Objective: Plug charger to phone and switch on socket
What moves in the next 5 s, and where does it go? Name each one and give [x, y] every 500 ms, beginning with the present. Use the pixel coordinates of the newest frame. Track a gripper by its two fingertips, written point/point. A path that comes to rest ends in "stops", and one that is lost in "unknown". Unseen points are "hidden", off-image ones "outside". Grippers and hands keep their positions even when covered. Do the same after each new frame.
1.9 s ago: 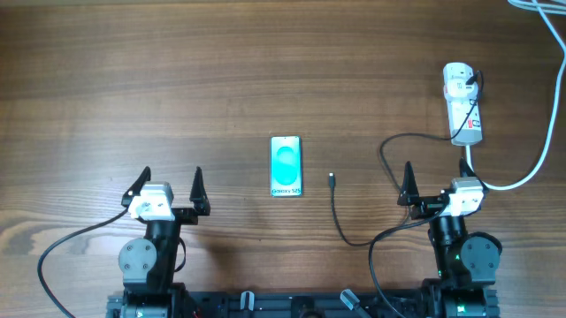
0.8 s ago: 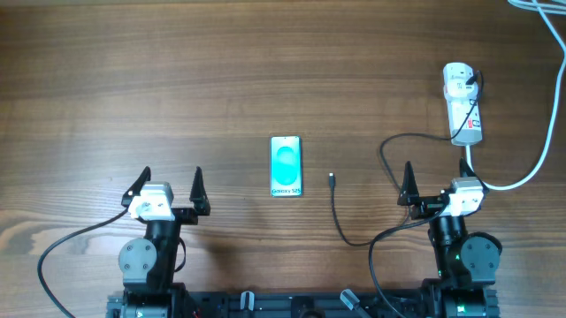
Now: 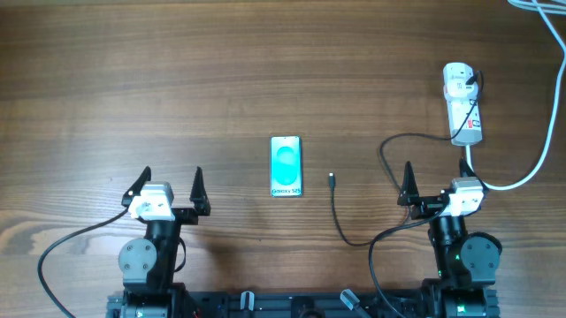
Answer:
robot's left gripper: [151, 168]/[199, 170] [167, 164]/[213, 173] [145, 154]/[190, 169] [99, 169]/[120, 197] [107, 128]/[142, 147] [159, 95]/[203, 85] [216, 124]/[263, 111] [254, 123]/[300, 122] [258, 140]/[302, 140] [266, 151]/[308, 151] [262, 162]/[303, 166]

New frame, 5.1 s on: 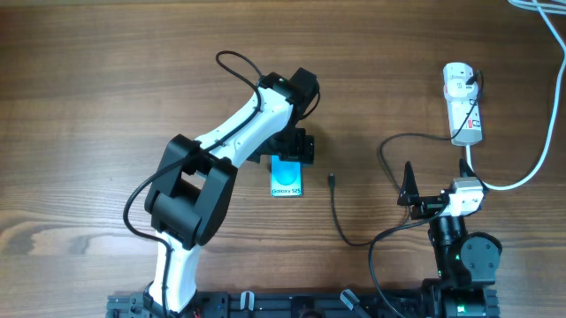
phone with turquoise screen: [286, 166] [286, 166] [285, 166] [283, 163] [297, 148] [314, 114] [308, 105] [302, 95] stops
robot's left gripper: [262, 161]/[303, 165] [266, 163]/[306, 164] [264, 169]/[303, 170] [269, 169]/[297, 169] [285, 155]/[313, 150] [309, 120]/[320, 98] [299, 108]/[303, 79] stops

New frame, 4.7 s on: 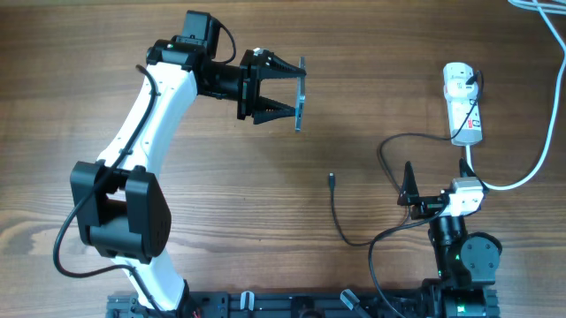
robot's right gripper: [408, 164]/[457, 160] [408, 164]/[457, 160] [408, 164]/[457, 160] [408, 163]/[457, 160] [402, 163]/[421, 166] [406, 166]/[429, 148] [368, 98]/[380, 91] [285, 123]/[334, 119] [279, 106]/[326, 110] [291, 99]/[315, 102] [299, 94]/[311, 95]

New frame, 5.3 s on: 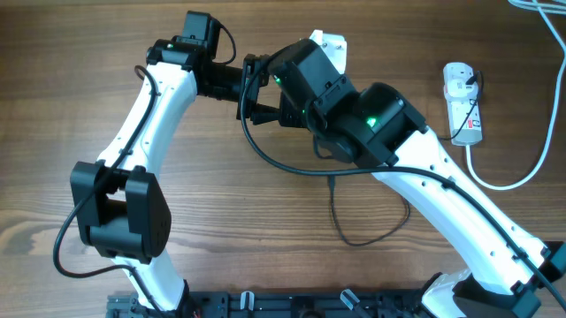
phone with turquoise screen: hidden hidden [301, 94] [299, 95] [295, 92] [282, 91] [264, 94] [256, 98] stops
robot's left gripper: [297, 112]/[303, 78] [295, 120]/[304, 68] [297, 109]/[302, 79] [299, 101]/[301, 87] [298, 93]/[299, 92] [271, 90]/[271, 90] [260, 96]/[260, 96] [252, 100]/[252, 100] stops
robot's right gripper: [300, 94]/[305, 94] [302, 89]/[303, 89] [312, 87]/[312, 89] [310, 93]/[310, 94] [303, 87]/[308, 104] [347, 100]/[397, 128] [327, 168]/[374, 177] [320, 187]/[348, 190] [321, 192]/[337, 193] [327, 189]/[338, 190] [330, 189]/[334, 189]

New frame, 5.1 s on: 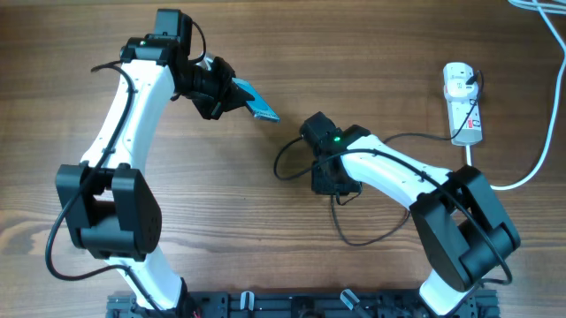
phone with turquoise screen: [255, 100] [262, 78] [302, 62] [320, 66] [328, 73] [330, 76] [333, 77] [334, 77] [333, 76] stops
black charger cable plug: hidden hidden [318, 161] [321, 157] [327, 147] [328, 140] stops
robot's left gripper: [252, 101]/[252, 100] [261, 79]/[261, 78] [303, 68]/[303, 68] [319, 73]/[319, 73] [328, 81]/[328, 81] [328, 83]/[329, 83] [331, 86]/[332, 86] [330, 84]/[331, 85] stops
robot's right gripper: [331, 189]/[333, 190] [332, 198]/[333, 198] [317, 173]/[318, 173] [319, 169]/[319, 169] [326, 158]/[327, 157] [327, 149]/[327, 149] stops

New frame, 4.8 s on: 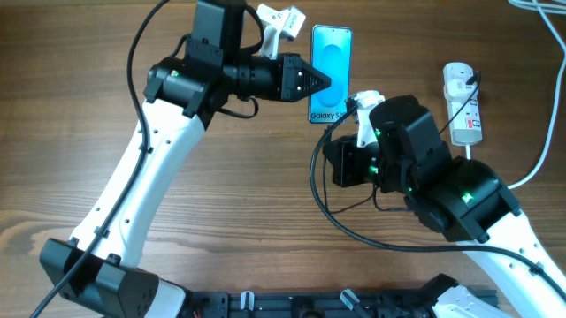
phone with turquoise screen: [330, 74] [331, 75] [332, 75] [331, 73] [330, 78] [310, 96] [309, 116] [308, 124] [308, 128] stops
black charger cable plug: [327, 138] [327, 136] [326, 134] [326, 133] [325, 137] [310, 149] [309, 159] [306, 163] stops
robot's left gripper: [327, 81]/[327, 81] [328, 83]/[328, 83] [328, 83]/[328, 83] [327, 82]/[328, 82] [325, 85]/[326, 85] [308, 102]/[308, 102] [307, 120]/[308, 120] [307, 127]/[308, 127] [307, 132]/[308, 132] stops
robot's right gripper: [326, 149]/[326, 149] [325, 148]/[326, 148] [325, 146]/[326, 146] [326, 143]/[326, 143] [316, 146]/[342, 143] [314, 174]/[359, 171] [315, 177]/[360, 174] [311, 177]/[356, 176] stops

